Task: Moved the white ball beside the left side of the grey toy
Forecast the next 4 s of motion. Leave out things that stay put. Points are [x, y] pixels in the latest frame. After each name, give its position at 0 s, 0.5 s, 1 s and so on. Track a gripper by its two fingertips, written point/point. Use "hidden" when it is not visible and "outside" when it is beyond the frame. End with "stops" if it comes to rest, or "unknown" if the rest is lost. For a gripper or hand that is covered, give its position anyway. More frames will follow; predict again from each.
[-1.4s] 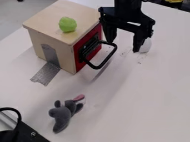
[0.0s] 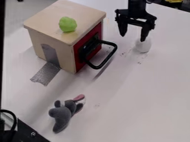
white ball: [143, 45] [142, 43] [140, 42] [139, 43] [134, 36] [109, 41] [59, 70] [40, 85] [47, 91]
black robot gripper: [123, 36]/[142, 42] [126, 44]/[145, 49] [129, 46]/[147, 51] [129, 47]/[146, 51] [125, 41]/[143, 45] [99, 47]/[120, 52] [50, 76]/[71, 82] [31, 90]/[51, 96] [38, 94]/[57, 100]

